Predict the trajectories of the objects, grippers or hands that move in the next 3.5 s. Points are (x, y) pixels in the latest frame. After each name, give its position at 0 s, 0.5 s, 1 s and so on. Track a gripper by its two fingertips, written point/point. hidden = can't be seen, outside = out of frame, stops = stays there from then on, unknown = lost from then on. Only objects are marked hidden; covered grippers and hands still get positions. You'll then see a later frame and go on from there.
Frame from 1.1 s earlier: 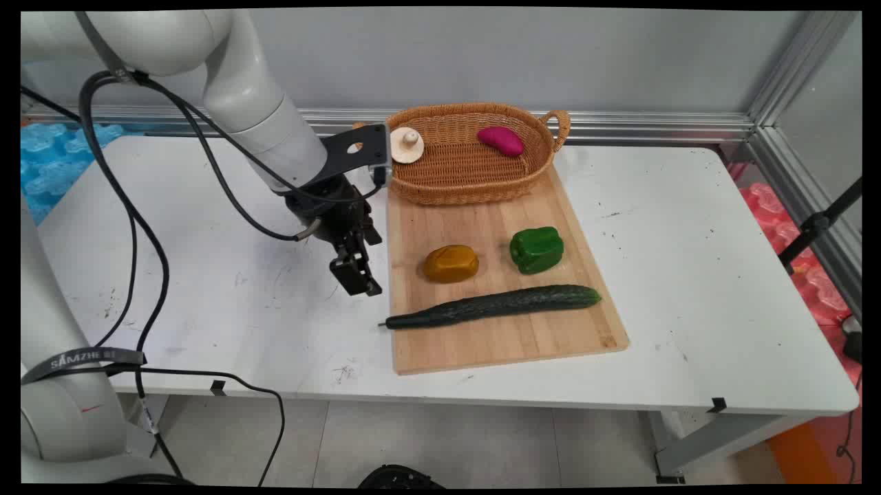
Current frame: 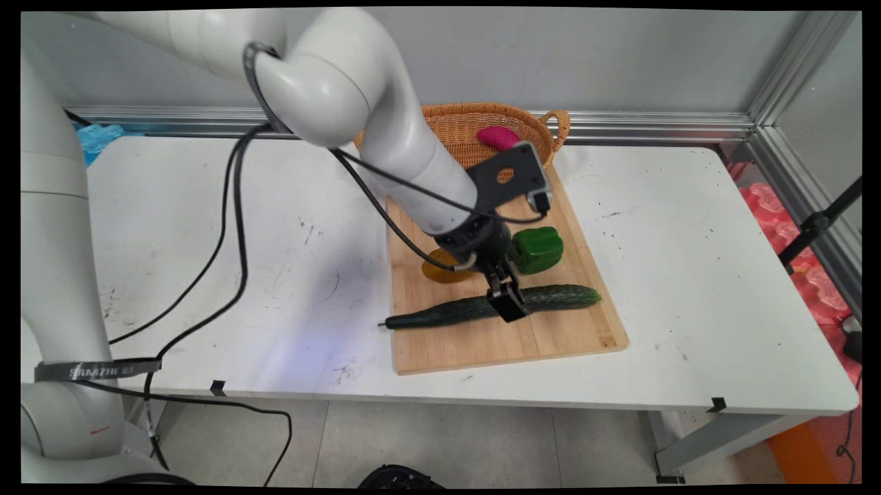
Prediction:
dark green cucumber: (497, 305) (497, 305) (500, 308) (521, 289) (549, 228) (543, 154) (519, 123) (507, 118)
robot gripper: (520, 318)/(509, 271) (513, 330)/(504, 285) (508, 322)/(502, 296) (532, 301)/(525, 277) (560, 235)/(552, 215) (552, 161)/(544, 142) (528, 130)/(520, 112) (515, 127)/(507, 109)

